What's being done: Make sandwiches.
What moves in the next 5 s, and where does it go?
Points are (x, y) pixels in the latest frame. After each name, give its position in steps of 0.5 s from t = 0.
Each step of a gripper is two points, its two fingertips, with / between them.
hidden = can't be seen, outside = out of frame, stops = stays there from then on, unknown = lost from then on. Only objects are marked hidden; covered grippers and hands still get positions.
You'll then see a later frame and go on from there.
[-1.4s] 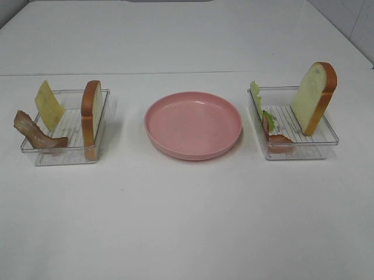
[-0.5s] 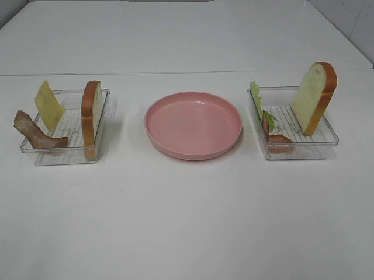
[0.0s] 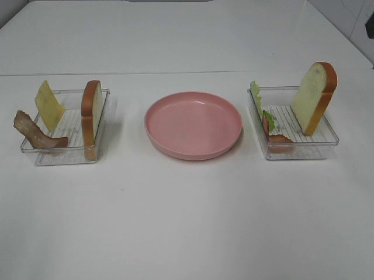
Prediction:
white bread slice: (314, 98) (314, 98) (314, 98) (314, 98) (313, 97) (318, 83) (293, 30) (192, 40) (183, 86) (178, 110) (182, 115)
right gripper: (370, 38)/(373, 42) (344, 55)/(362, 59) (319, 72)/(350, 75) (301, 87)/(339, 88) (314, 89)/(333, 83) (319, 75)/(338, 68) (300, 13)/(321, 10) (197, 33)/(216, 33) (186, 79)/(205, 79) (181, 103)/(200, 103) (179, 108)/(202, 118)

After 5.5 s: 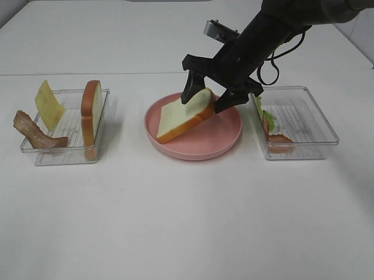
white bread slice: (186, 116) (192, 125) stops
green lettuce leaf: (261, 107) (261, 107) (261, 107) (261, 107) (261, 107) (261, 107) (262, 107) (245, 71) (196, 80) (170, 99) (179, 113)
right gripper: (183, 103)/(217, 113) (202, 86)/(237, 91) (227, 77)/(263, 74) (236, 89)/(271, 82) (238, 101)/(269, 94) (243, 105)/(264, 101) (253, 103)/(259, 101) (245, 67)/(249, 65) (199, 73)/(202, 74) (174, 91)/(178, 93) (187, 106)/(191, 107)

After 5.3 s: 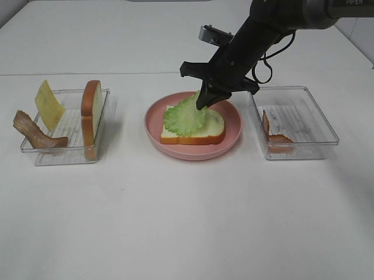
green lettuce leaf: (186, 115) (191, 119) stops
reddish bacon strip: (275, 136) (275, 136) (275, 136) (275, 136) (275, 136) (275, 136) (276, 135) (238, 118) (174, 91) (176, 103) (180, 112)
right gripper: (198, 108)/(202, 108) (192, 100)/(226, 104) (215, 93)/(261, 92) (242, 111)/(289, 107) (248, 125)/(284, 124) (260, 127)/(278, 126) (266, 126)/(275, 124) (232, 106)/(236, 105) (173, 76)/(177, 76) (181, 92)/(185, 92) (193, 105)/(197, 104)

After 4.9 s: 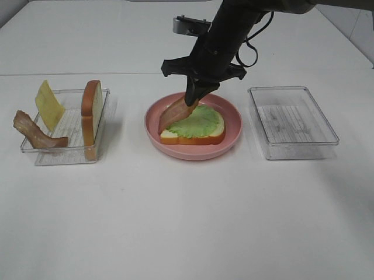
reddish bacon strip: (177, 113) (186, 117) (188, 121) stops
right gripper: (188, 105)/(192, 105) (194, 105)/(214, 103) (212, 95)/(253, 90) outside outside outside outside outside outside outside outside

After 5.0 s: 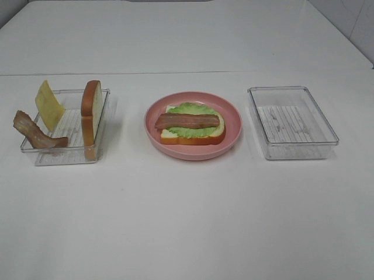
brown bacon strip: (37, 134) (37, 134) (37, 134) (37, 134) (37, 134) (37, 134) (39, 135) (70, 84) (101, 34) (157, 27) (232, 77)
left gripper: outside outside outside (1, 114)/(40, 116) (5, 123)/(55, 125) (18, 128)/(43, 129) (29, 132)/(34, 132) outside outside outside (224, 73)/(228, 70)

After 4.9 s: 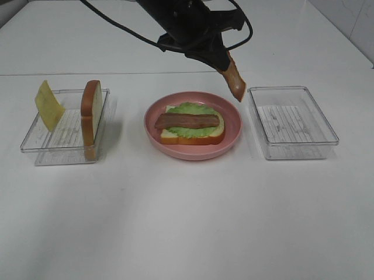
brown bacon strip: (232, 75) (230, 85) (224, 97) (214, 103) (203, 108) (195, 113) (192, 117) stops
left gripper: (223, 71)/(227, 68) (228, 82)/(232, 79) (220, 97)/(223, 94) (206, 101)/(209, 99) (191, 105)/(195, 103) (173, 98)/(195, 97) (158, 85)/(208, 84) outside (4, 60)/(59, 63) (16, 86)/(65, 89) (22, 101)/(69, 105)

